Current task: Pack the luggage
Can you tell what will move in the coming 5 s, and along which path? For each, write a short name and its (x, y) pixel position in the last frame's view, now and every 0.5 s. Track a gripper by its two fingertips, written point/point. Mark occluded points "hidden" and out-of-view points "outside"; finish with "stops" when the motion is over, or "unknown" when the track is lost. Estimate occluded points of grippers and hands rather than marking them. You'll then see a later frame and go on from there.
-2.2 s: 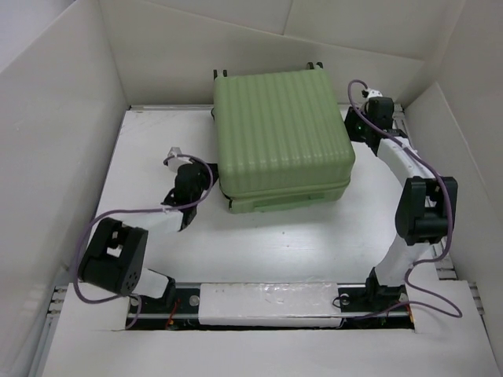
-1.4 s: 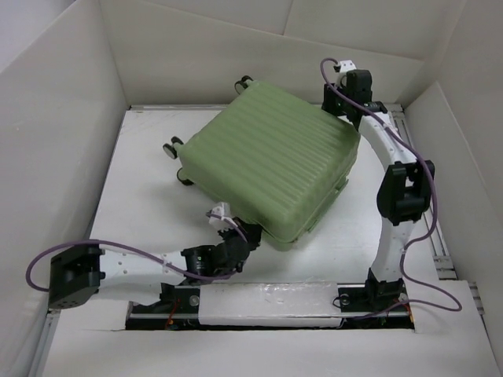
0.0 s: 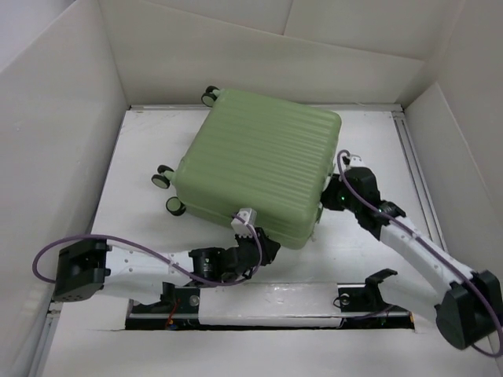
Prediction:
green wheeled suitcase: (255, 167) (244, 160) (242, 159) (242, 159) (242, 159) (243, 156) (247, 152) (250, 149) stops
robot's left gripper: (274, 242)/(279, 242) (271, 225)/(277, 225) (238, 244)/(248, 241) (232, 229)/(245, 226) (242, 223)/(253, 222) (246, 218)/(256, 217) (250, 215)/(259, 214) (257, 215)/(266, 214) (237, 215)/(247, 216) (210, 167)/(233, 153) (131, 164)/(145, 139)
robot's right gripper: (317, 197)/(318, 197) (308, 198)/(314, 198) (292, 234)/(299, 231) (291, 230)/(299, 225) (293, 226)/(295, 225) (293, 225)/(293, 224) (283, 234)/(284, 233) (270, 223)/(270, 223) stops

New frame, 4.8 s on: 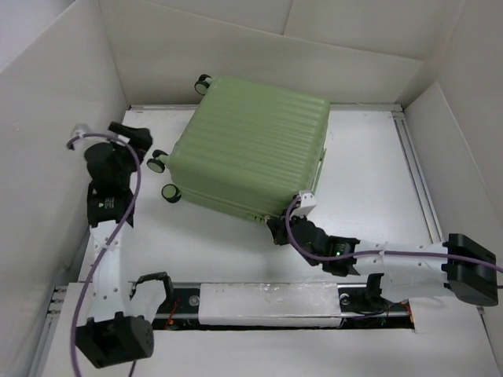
green wheeled suitcase: (250, 148) (250, 148) (257, 144) (277, 141) (281, 142) (281, 142) (282, 142) (282, 141) (284, 141) stops
robot's left gripper: (133, 154)/(149, 129) (154, 169)/(165, 147) (165, 161)/(170, 147) (222, 183)/(231, 176) (222, 192)/(231, 188) (216, 193)/(232, 189) (220, 199)/(238, 196) (231, 197)/(240, 196) (237, 196)/(246, 195) (243, 198)/(252, 196) (243, 203)/(258, 200)
robot's right gripper: (267, 222)/(267, 222) (268, 220)/(268, 220) (275, 210)/(275, 210) (302, 186)/(302, 186) (317, 193)/(322, 194) (336, 189)/(344, 190) (335, 181)/(342, 181) (334, 179)/(336, 179) (305, 197)/(306, 196) (243, 212)/(244, 211) (238, 235)/(246, 232)

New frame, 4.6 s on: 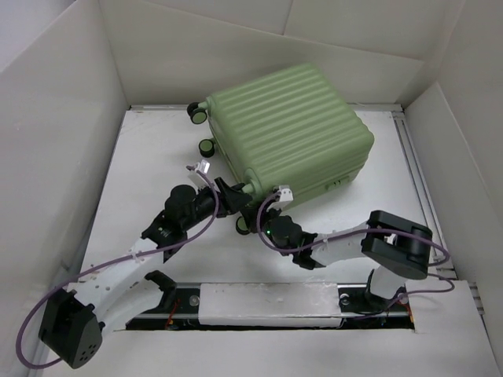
green wheeled suitcase: (286, 141) (287, 143) (287, 143) (287, 143) (285, 146) (283, 150) (281, 154) (263, 151) (259, 151) (260, 151) (263, 148)
robot's left gripper: (242, 198)/(251, 197) (232, 187)/(253, 182) (190, 138)/(201, 118) (191, 128)/(199, 108) (195, 122)/(201, 104) (197, 118)/(199, 108) (186, 151)/(189, 141) (176, 186)/(183, 179) (182, 192)/(189, 186) (185, 191)/(193, 186) (188, 188)/(196, 184)
robot's right gripper: (240, 209)/(241, 209) (248, 236)/(259, 233) (269, 246)/(279, 242) (266, 252)/(277, 247) (270, 251)/(281, 246) (283, 243)/(297, 240) (315, 203)/(317, 203) (320, 175)/(327, 175) (314, 222)/(317, 221) (305, 217)/(311, 214) (308, 209)/(309, 208)

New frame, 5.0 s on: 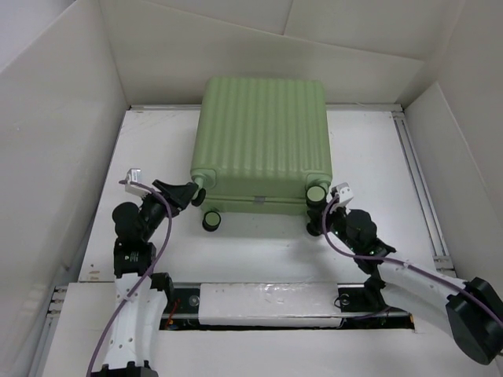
green wheeled suitcase: (263, 148) (263, 148) (250, 147) (261, 149) (262, 150) (263, 151) (264, 150) (264, 149) (264, 149) (273, 141) (283, 130)
robot's left gripper: (188, 189)/(196, 184) (189, 189)/(196, 185) (175, 187)/(182, 181) (193, 197)/(199, 194) (197, 200)/(202, 199) (200, 203)/(205, 202) (203, 199)/(210, 198) (169, 182)/(191, 180) (172, 195)/(186, 191) (190, 192)/(201, 189) (171, 126)/(184, 122)
robot's right gripper: (307, 210)/(309, 209) (311, 210)/(311, 210) (267, 214)/(267, 214) (248, 216)/(248, 216) (189, 227)/(189, 227) (193, 230)/(200, 225) (236, 220)/(258, 213) (204, 219)/(228, 208) (193, 208)/(217, 201) (235, 196)/(252, 194) (258, 180)/(273, 179)

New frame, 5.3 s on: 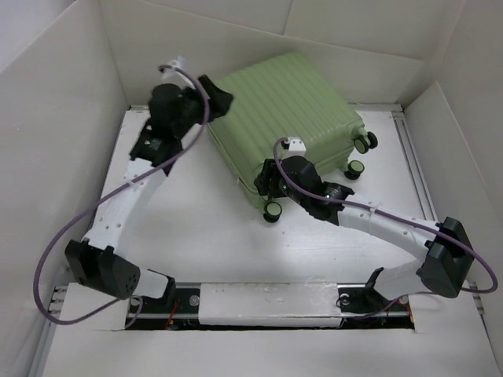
robot's left gripper: (211, 103)/(229, 97) (209, 186)/(218, 185) (253, 219)/(264, 222) (254, 200)/(266, 200) (253, 195)/(263, 194) (260, 190)/(262, 190) (233, 196)/(235, 195) (256, 206)/(267, 207) (262, 199)/(272, 198) (258, 198)/(260, 198) (228, 191)/(230, 190)
robot's right gripper: (257, 179)/(272, 179) (257, 179)/(271, 177) (255, 178)/(269, 176) (253, 180)/(267, 178) (254, 177)/(266, 174) (256, 175)/(268, 173) (262, 181)/(273, 178) (263, 185)/(274, 182) (264, 181)/(275, 178) (264, 185)/(276, 182) (265, 194)/(277, 191)

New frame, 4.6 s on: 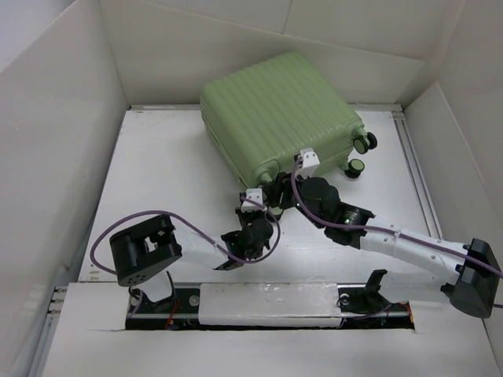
robot's left gripper: (253, 198)/(255, 198) (222, 188)/(224, 188) (250, 201)/(258, 202) (236, 191)/(255, 190) (260, 191)/(279, 193) (253, 181)/(268, 179) (265, 184)/(273, 184) (272, 184)/(277, 185) (292, 189)/(295, 190) (312, 202)/(314, 202) (341, 199)/(343, 199)
robot's right gripper: (263, 188)/(275, 185) (265, 195)/(277, 192) (263, 196)/(274, 192) (270, 226)/(285, 219) (266, 216)/(276, 211) (254, 201)/(263, 197) (254, 199)/(263, 197) (264, 193)/(264, 193) (275, 200)/(275, 200) (270, 206)/(270, 206) (242, 238)/(242, 238)

